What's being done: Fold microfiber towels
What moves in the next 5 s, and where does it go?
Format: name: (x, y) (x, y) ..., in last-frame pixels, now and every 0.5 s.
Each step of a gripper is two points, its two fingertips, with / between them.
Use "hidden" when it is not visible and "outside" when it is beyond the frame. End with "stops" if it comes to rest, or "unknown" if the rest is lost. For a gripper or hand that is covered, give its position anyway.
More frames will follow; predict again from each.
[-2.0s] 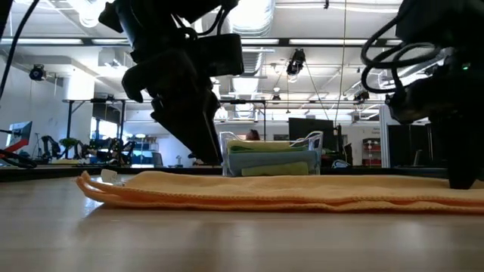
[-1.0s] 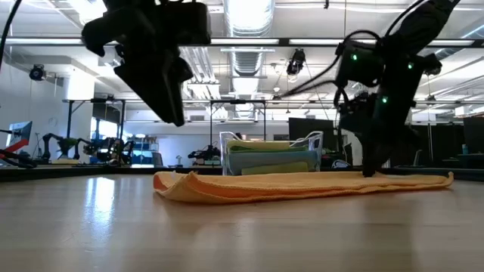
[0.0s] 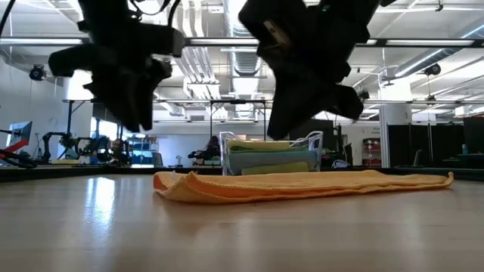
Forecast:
orange microfiber towel: (291, 187) (291, 187) (318, 190) (385, 195) (412, 197) (412, 197) (412, 197) (411, 198) (401, 201) (386, 199) (386, 199)
robot's left gripper: (149, 127)/(138, 130) (124, 129)/(114, 132) (135, 114)/(127, 115) (145, 110)/(138, 109) (158, 102)/(153, 100) (175, 90)/(172, 85) (181, 85)/(178, 80) (181, 85)/(178, 80) (180, 86)/(177, 80) (172, 99)/(168, 95) (173, 99)/(169, 95)
robot's right gripper: (272, 135)/(273, 135) (233, 167)/(234, 167) (277, 204)/(277, 204) outside outside (405, 106)/(405, 106) (360, 152)/(360, 152) (358, 175)/(358, 175) (315, 183)/(315, 183) (269, 164)/(269, 164) (305, 124)/(305, 124)

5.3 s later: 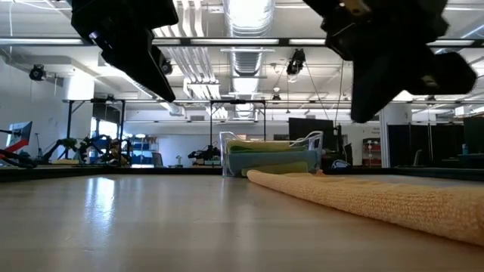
orange microfiber towel: (386, 199) (386, 199) (378, 202) (357, 207) (337, 213) (333, 214) stops
robot's left gripper: (173, 98)/(169, 95) (173, 98)/(169, 95) (174, 97)/(170, 93) (176, 97)/(172, 92) (176, 96)/(172, 92) (185, 92)/(187, 88) (213, 20)/(209, 3) (206, 21)/outside (204, 75)/(183, 61) (222, 121)/(198, 118) (231, 163)/(203, 168)
robot's right gripper: (353, 121)/(353, 122) (404, 160)/(404, 160) (403, 218)/(404, 218) (271, 188)/(272, 188) (294, 82)/(294, 83) (360, 49)/(361, 50) outside outside outside outside outside

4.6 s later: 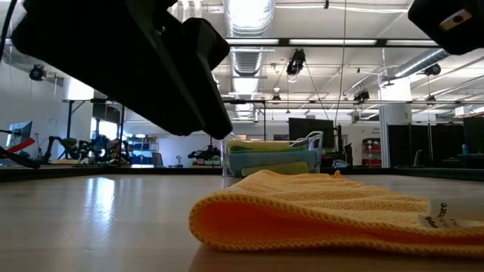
orange microfiber towel: (333, 214) (333, 214) (334, 214) (339, 206) (353, 170) (361, 125) (338, 139) (320, 155) (315, 162) (318, 170) (322, 180)
robot's left gripper: (220, 127)/(195, 125) (230, 163)/(201, 169) (217, 196)/(182, 210) (234, 231)/(205, 255) (249, 190)/(248, 191) (291, 53)/(291, 53) (287, 72)/(288, 72) (264, 115)/(265, 115) (262, 131)/(263, 131) (259, 131)/(262, 133) (260, 119)/(265, 121)
robot's right gripper: outside outside outside/(481, 218) outside/(473, 234) outside (468, 68)/(468, 68) (364, 94)/(364, 94) (336, 130)/(336, 130) (331, 140)/(331, 140) (325, 139)/(327, 139) (343, 131)/(348, 132)

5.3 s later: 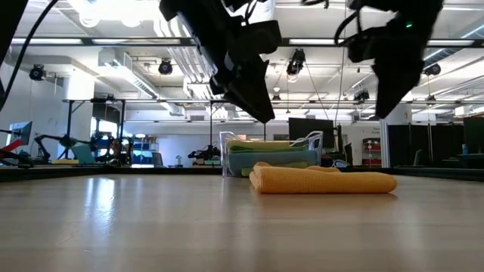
orange microfiber towel: (322, 180) (322, 180) (322, 180) (322, 180) (322, 180) (322, 181) (323, 180) (320, 164) (300, 138) (303, 128) (306, 118)
robot's left gripper: (265, 121)/(270, 119) (274, 130)/(279, 128) (276, 130)/(280, 128) (269, 147)/(275, 146) (267, 158)/(268, 164) (274, 181)/(275, 192) (272, 186)/(273, 191) (283, 153)/(283, 154) (270, 103)/(270, 103) (267, 73)/(267, 73) (274, 66)/(274, 66)
robot's right gripper: (378, 118)/(380, 119) (396, 112)/(390, 120) (388, 145)/(370, 148) (384, 190)/(366, 184) (377, 193)/(361, 187) (377, 194)/(362, 187) (375, 193)/(368, 189) (363, 169)/(363, 169) (338, 115)/(338, 115) (325, 79)/(325, 79) (341, 63)/(341, 63)

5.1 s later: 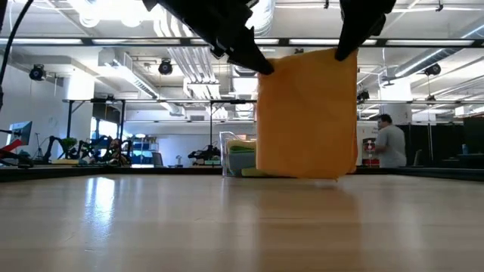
orange microfiber towel: (306, 116) (274, 134) (242, 153) (239, 147) (225, 183) (225, 183) (225, 183) (225, 183) (220, 184) (214, 184) (213, 184)
robot's left gripper: (272, 71)/(272, 71) (237, 107)/(237, 107) (201, 126)/(201, 126) (202, 127)/(199, 127) (179, 124)/(172, 125) (149, 140)/(149, 137) (143, 159)/(144, 155) (149, 182)/(152, 177) (153, 186)/(154, 186) (171, 185)/(171, 185) (166, 178)/(165, 177)
robot's right gripper: (341, 61)/(341, 61) (298, 83)/(298, 83) (248, 102)/(248, 103) (221, 84)/(226, 90) (228, 70)/(238, 83) (272, 121)/(275, 123) (267, 147)/(268, 151) (262, 166)/(262, 166) (270, 184)/(270, 184) (285, 191)/(285, 191) (280, 168)/(280, 168)

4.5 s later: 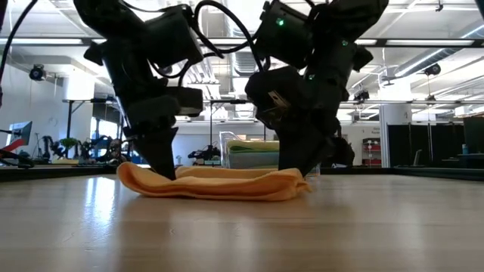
orange microfiber towel: (214, 184) (213, 184) (212, 184) (212, 184) (212, 184) (212, 184) (213, 183) (215, 182) (230, 175) (260, 156) (274, 137)
robot's left gripper: (171, 185)/(171, 185) (166, 178)/(165, 177) (160, 129)/(156, 122) (169, 130)/(169, 124) (161, 171)/(165, 163) (170, 181)/(174, 171) (175, 181)/(179, 168) (185, 184)/(189, 172) (192, 173)/(192, 173) (227, 128)/(227, 128) (241, 105)/(241, 105)
robot's right gripper: (285, 191)/(285, 191) (280, 168)/(280, 168) (290, 120)/(290, 120) (326, 106)/(326, 106) (317, 119)/(324, 130) (301, 150)/(316, 167) (282, 171)/(298, 187) (274, 179)/(283, 187) (272, 163)/(272, 164) (282, 123)/(282, 124) (294, 114)/(294, 114)

